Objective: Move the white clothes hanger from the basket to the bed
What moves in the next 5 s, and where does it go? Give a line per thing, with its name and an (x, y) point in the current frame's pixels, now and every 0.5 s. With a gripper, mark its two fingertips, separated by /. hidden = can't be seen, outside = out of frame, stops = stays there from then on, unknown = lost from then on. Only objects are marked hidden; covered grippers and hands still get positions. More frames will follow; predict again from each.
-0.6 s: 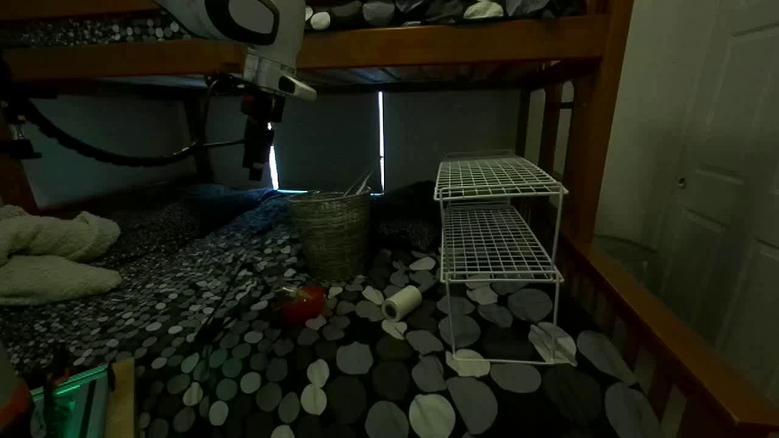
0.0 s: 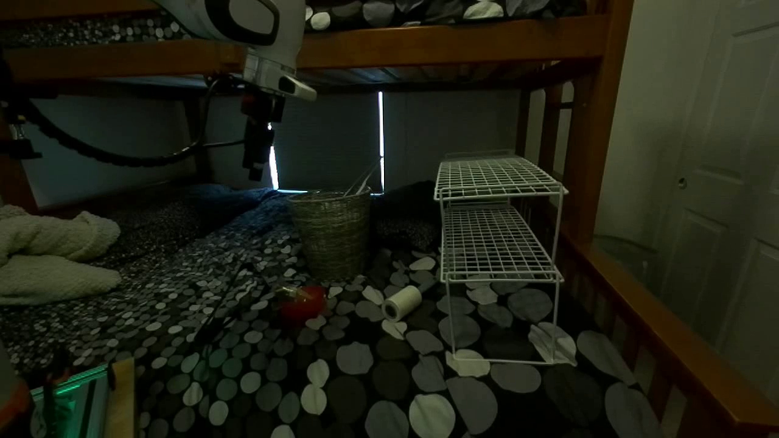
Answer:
gripper: (257, 180)/(250, 169) (297, 193)/(288, 178) (359, 215)/(339, 196) (338, 199)/(312, 185) (348, 197)/(312, 190) (369, 190)/(324, 189) (373, 189)/(329, 191) (434, 188)/(395, 204) (454, 178)/(428, 197) (455, 175)/(428, 194) (423, 153)/(402, 173)

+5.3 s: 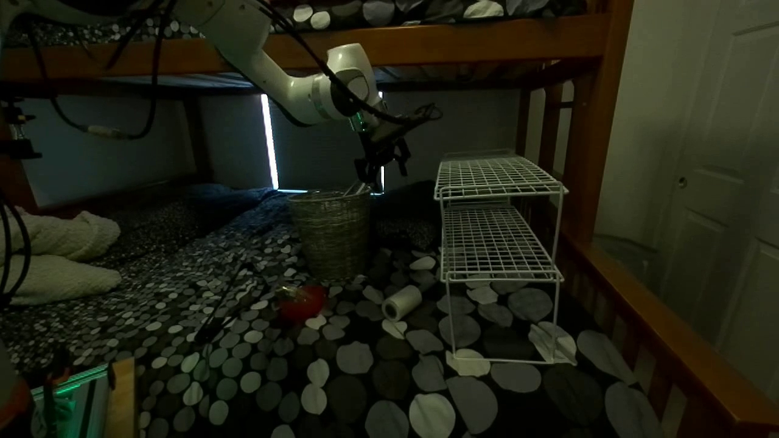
white clothes hanger: (346, 200) (346, 200) (346, 200) (346, 200) (346, 200) (347, 196) (352, 174) (342, 159) (315, 176) (288, 195) (261, 209)
gripper: (405, 175)/(380, 191) (391, 192)/(367, 205) (388, 185)/(367, 198) (372, 186)/(359, 193) (369, 193)/(368, 194) (373, 185)/(372, 186) (387, 154)/(386, 155) (375, 156)/(374, 156) (340, 178)/(339, 178) (315, 188)/(315, 188) (314, 188)/(314, 188)

